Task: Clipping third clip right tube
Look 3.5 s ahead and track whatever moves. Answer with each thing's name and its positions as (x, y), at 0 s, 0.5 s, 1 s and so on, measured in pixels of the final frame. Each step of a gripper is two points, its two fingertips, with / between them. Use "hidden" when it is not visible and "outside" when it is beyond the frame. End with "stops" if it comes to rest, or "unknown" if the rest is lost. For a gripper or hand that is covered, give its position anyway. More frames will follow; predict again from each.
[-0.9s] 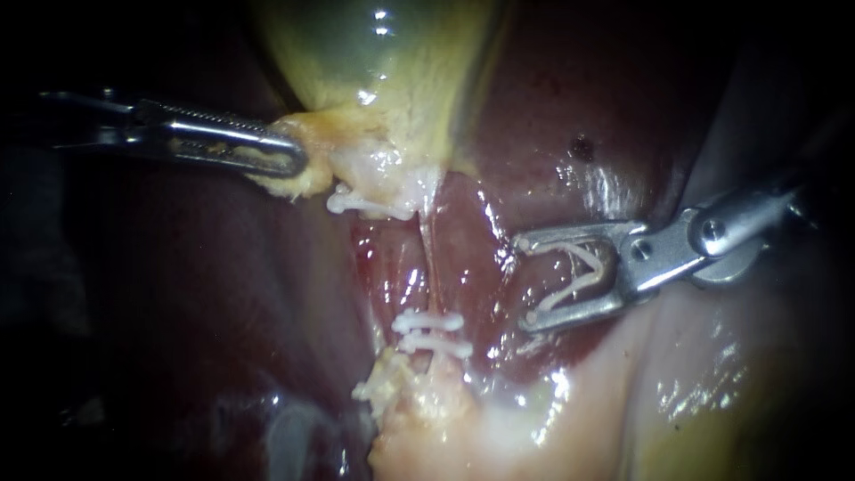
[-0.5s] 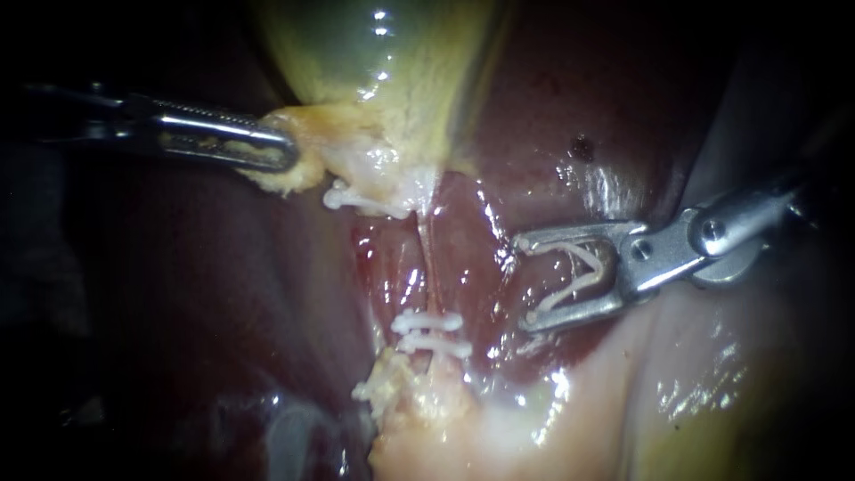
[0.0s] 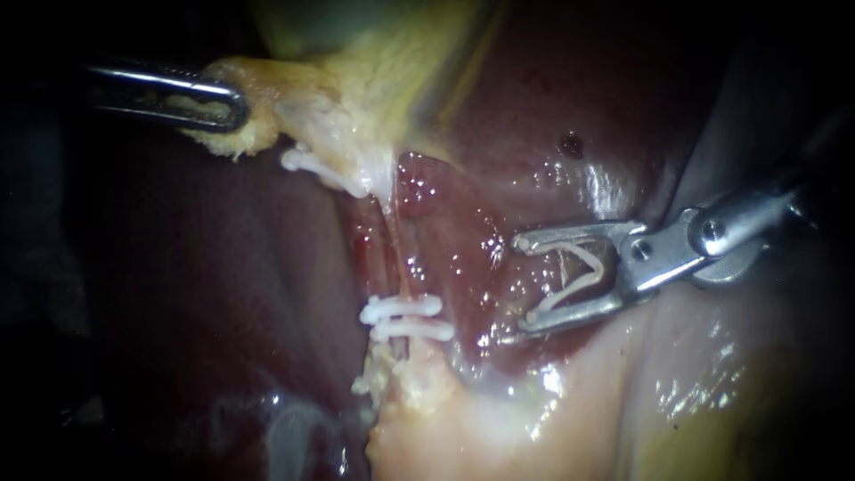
white surgical clip: (565, 278) (509, 254) (464, 244) (419, 233) (388, 239) (371, 238) stops
white surgical clip: (325, 172) (326, 176) (327, 178) (328, 179) (330, 180) (335, 181) stops
left gripper: (247, 102)/(242, 122) (247, 110)/(242, 130) (250, 113)/(245, 133) (253, 116)/(248, 136) stops
right gripper: (513, 242)/(520, 329) (461, 222)/(456, 303) (424, 213)/(412, 287) (388, 204)/(368, 271) (356, 210)/(337, 274) (329, 209)/(314, 276) (323, 216)/(314, 265) (323, 223)/(318, 254)

